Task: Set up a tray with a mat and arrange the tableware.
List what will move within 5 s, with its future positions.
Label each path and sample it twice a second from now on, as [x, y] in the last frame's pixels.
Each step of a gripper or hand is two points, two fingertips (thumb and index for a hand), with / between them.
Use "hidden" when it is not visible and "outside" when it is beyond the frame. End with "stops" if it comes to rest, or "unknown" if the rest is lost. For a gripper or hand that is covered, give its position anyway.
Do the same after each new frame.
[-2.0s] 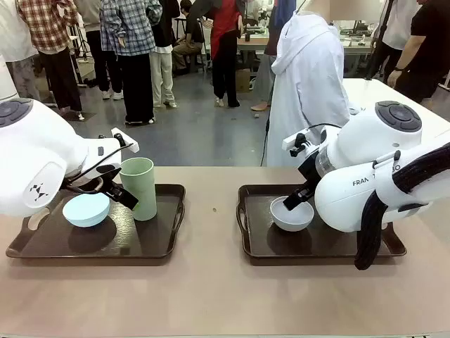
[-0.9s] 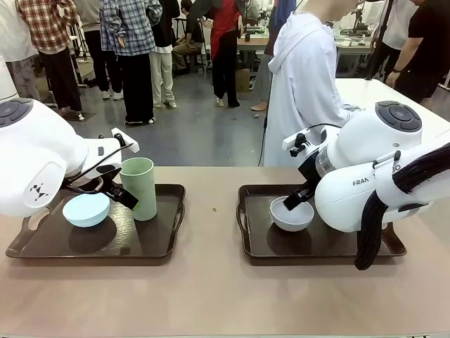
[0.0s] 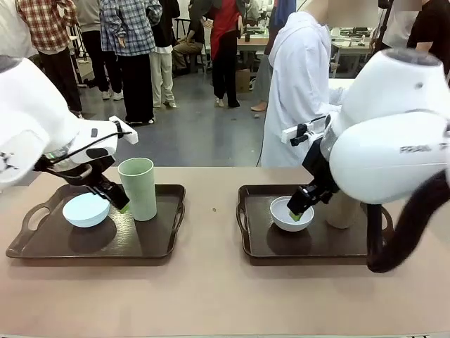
teal cloth mat: hidden hidden [340, 114] [319, 125] [295, 137] [304, 148] [303, 147] [301, 149] [303, 149] [297, 148] [288, 145]
hand on the left: outside outside [342, 120]/[341, 126] [309, 123]/[309, 130] [277, 132]/[272, 138] [282, 139]/[279, 144] [278, 135]/[273, 142] [277, 136]/[273, 142] [278, 137]/[274, 143] [274, 135]/[269, 140] [269, 124]/[265, 130]
hand on the right: outside outside [347, 103]/[350, 106] [325, 114]/[330, 115] [309, 127]/[315, 127] [322, 139]/[328, 141] [324, 137]/[330, 141] [324, 140]/[330, 144] [326, 141]/[332, 145] [321, 141]/[327, 145] [311, 134]/[315, 143]
robot's left gripper: [124, 209]/[100, 191] [104, 217]/[77, 199] [103, 218]/[76, 201] [86, 205]/[64, 197] [33, 178]/[25, 187] outside outside outside stops
robot's right gripper: [321, 200]/[293, 216] [340, 215]/[305, 230] [341, 215]/[306, 230] [382, 203]/[347, 200] [446, 188]/[429, 164] outside outside outside outside stops

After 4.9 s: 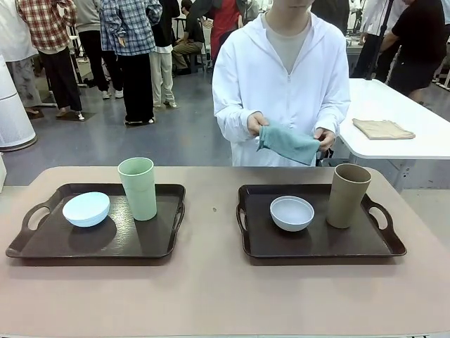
teal cloth mat: [289, 144] [284, 151] [285, 151] [285, 151] [285, 151] [291, 148] [301, 142] [299, 139] [288, 137] [288, 123] [294, 111]
hand on the left: [268, 124]/[263, 130] [275, 124]/[271, 131] [285, 123]/[282, 130] [291, 123]/[287, 129] [289, 122]/[285, 129] [276, 121]/[271, 129] [256, 122]/[250, 130] [246, 113]/[241, 121] [248, 90]/[244, 98] [279, 54]/[274, 61] [300, 48]/[291, 54]
hand on the right: [316, 137]/[320, 145] [294, 124]/[297, 135] [291, 117]/[295, 127] [292, 117]/[297, 124] [298, 121]/[302, 128] [319, 123]/[323, 129] [347, 123]/[355, 128] [351, 130]/[359, 135] [329, 143]/[336, 148] [312, 148]/[315, 157] [312, 113]/[311, 121]
robot's left gripper: outside outside outside [34, 136]/[23, 152] [118, 145]/[91, 153] [184, 166]/[148, 167] [196, 175]/[160, 174] [201, 174]/[165, 173] [246, 173]/[210, 169] [270, 179]/[235, 173] [283, 191]/[249, 186]
robot's right gripper: outside outside outside outside outside outside outside outside [406, 170]/[423, 194] [394, 173]/[411, 197] [387, 178]/[401, 199]

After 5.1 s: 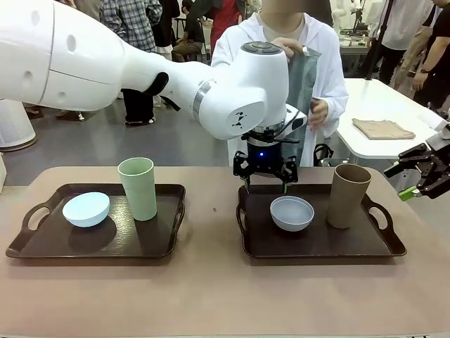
teal cloth mat: [295, 109] [297, 114] [298, 120] [302, 126] [303, 136] [298, 138] [295, 140] [295, 142] [294, 140] [296, 127] [301, 116]
hand on the left: [303, 49]/[294, 54] [301, 60]/[294, 64] [302, 79]/[294, 82] [305, 104]/[299, 109] [305, 107]/[304, 114] [301, 107]/[297, 114] [298, 110]/[294, 117] [296, 114]/[292, 120] [296, 112]/[291, 116] [301, 91]/[294, 94] [301, 71]/[293, 77]
hand on the right: [312, 104]/[310, 112] [308, 82]/[304, 85] [310, 85]/[306, 93] [310, 85]/[310, 101] [310, 102]/[313, 107] [302, 104]/[307, 109] [300, 106]/[305, 112] [304, 111]/[309, 117] [303, 111]/[309, 117] [303, 92]/[310, 95] [309, 72]/[318, 76]
robot's left gripper: [284, 191]/[249, 186] [285, 191]/[250, 186] [287, 199]/[253, 196] [288, 203]/[254, 201] [293, 205]/[259, 203] [299, 216]/[266, 213] [297, 216]/[264, 213] [292, 212]/[259, 209] [288, 212]/[256, 209] [278, 211]/[258, 210] [277, 212]/[260, 211]
robot's right gripper: [387, 176]/[400, 197] [386, 177]/[399, 198] [382, 176]/[393, 191] [369, 174]/[383, 194] [366, 179]/[381, 201] [356, 189]/[371, 210] [347, 193]/[361, 214] [339, 200]/[352, 221] [336, 201]/[348, 222] [332, 207]/[339, 219] [331, 205]/[341, 221]

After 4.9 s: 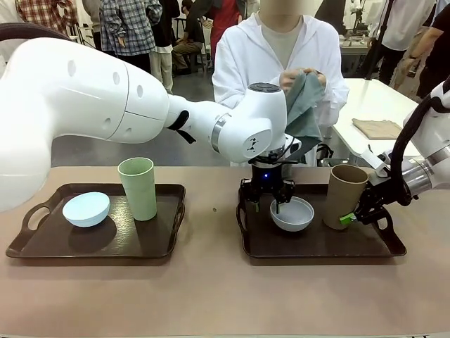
white bowl: [292, 213] [288, 211] [288, 211] [297, 163] [288, 141] [292, 139] stops
brown cup: [345, 196] [345, 196] [346, 193] [367, 142] [380, 111] stops
teal cloth mat: [301, 116] [302, 116] [301, 127] [299, 135] [290, 125] [290, 141] [313, 179] [321, 208] [324, 227] [323, 232] [323, 231]
hand on the left: [302, 71]/[295, 77] [293, 70]/[283, 77] [278, 92]/[273, 99] [233, 95]/[236, 105] [229, 83]/[233, 95] [234, 101]/[233, 111] [243, 161]/[245, 173] [248, 204]/[248, 216] [240, 205]/[235, 219] [236, 185]/[232, 196] [238, 177]/[235, 184]
hand on the right: [307, 70]/[315, 75] [320, 76]/[330, 80] [326, 87]/[334, 90] [349, 87]/[359, 88] [366, 77]/[373, 82] [366, 99]/[373, 105] [396, 158]/[406, 165] [420, 209]/[428, 217] [400, 209]/[409, 222] [365, 185]/[375, 194] [351, 175]/[358, 179]
robot's left gripper: [272, 212]/[265, 211] [272, 212]/[266, 212] [269, 211]/[268, 211] [273, 169]/[271, 169] [263, 142]/[261, 142] [266, 140]/[264, 141] stops
robot's right gripper: [332, 211]/[336, 217] [333, 213]/[334, 215] [333, 201]/[342, 217] [349, 157]/[360, 172] [360, 128]/[371, 146] stops

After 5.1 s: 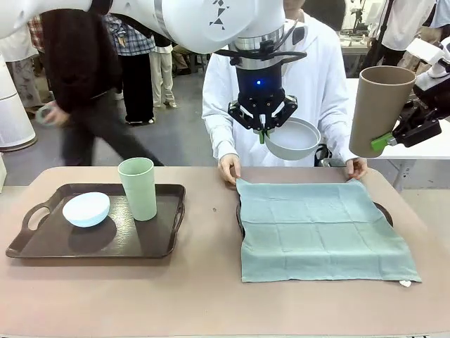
white bowl: [292, 139] [292, 139] [297, 160] [293, 175] [289, 191] [287, 202] [288, 206] stops
brown cup: [380, 112] [380, 112] [362, 142] [356, 155] [349, 169] [343, 181] [338, 190] stops
hand on the left: [238, 176]/[235, 184] [236, 159]/[234, 164] [232, 171]/[229, 176] [232, 171]/[229, 177] [233, 172]/[229, 177] [233, 172]/[229, 177] outside outside [328, 156]/[325, 161] [364, 129]/[362, 134] [402, 133]/[404, 137]
hand on the right: [350, 173]/[356, 177] [314, 165]/[321, 167] [321, 163]/[325, 170] [320, 165]/[324, 171] [319, 167]/[323, 172] [318, 168]/[322, 173] outside outside [319, 125]/[325, 127] [340, 112]/[347, 111] [361, 116]/[366, 119]
robot's left gripper: [267, 140]/[265, 140] [267, 140]/[265, 141] [274, 165]/[272, 165] [266, 194]/[265, 194] [267, 200]/[265, 200] [267, 205]/[265, 205] [269, 209]/[267, 209] [278, 208]/[258, 209] [274, 210]/[258, 211] [279, 203]/[251, 204] [275, 189]/[245, 189]
robot's right gripper: [359, 129]/[371, 146] [359, 129]/[371, 146] [343, 158]/[355, 174] [331, 180]/[341, 197] [332, 184]/[341, 200] [331, 194]/[340, 209] [327, 201]/[335, 216] [328, 200]/[337, 218] [330, 198]/[340, 217] [347, 195]/[357, 213] [383, 185]/[378, 195]

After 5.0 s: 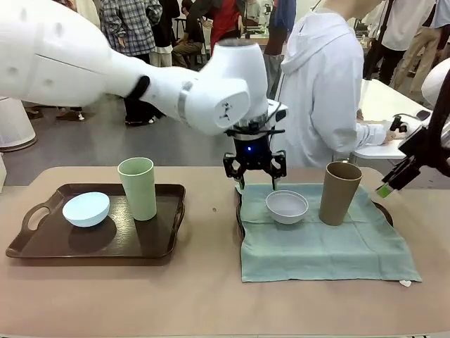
beige cloth mat: [382, 130] [382, 130] [380, 127] [368, 125] [354, 125] [330, 128] [274, 128] [236, 131] [199, 134] [161, 137] [146, 149]
hand on the left: [402, 133]/[404, 137] [403, 132]/[404, 137] [387, 121]/[387, 127] [376, 119]/[375, 127] [349, 120]/[345, 125] [312, 120]/[309, 125] [255, 118]/[252, 124] [220, 118]/[216, 123] [185, 118]/[180, 121] [150, 118]/[143, 120] [128, 129]/[122, 130]
hand on the right: [361, 116]/[366, 119] outside [376, 115]/[382, 118] [370, 109]/[377, 115] [354, 113]/[359, 115] [339, 121]/[346, 123] [288, 119]/[295, 125] [250, 125]/[255, 132] [213, 130]/[216, 139] [176, 136]/[177, 146] [166, 149]/[169, 158]
robot's left gripper: [275, 189]/[245, 189] [257, 173]/[224, 170] [240, 162]/[206, 159] [242, 166]/[207, 163] [242, 165]/[208, 162] [242, 165]/[208, 162] [218, 162]/[185, 162] [140, 163]/[110, 169] [81, 157]/[56, 170] [89, 159]/[63, 172] [16, 157]/[4, 183]
robot's right gripper: [383, 185]/[378, 195] [401, 175]/[382, 184] [414, 148]/[386, 158] [410, 153]/[383, 163] [410, 153]/[383, 162] [410, 153]/[383, 162] [430, 159]/[401, 166] outside outside outside outside

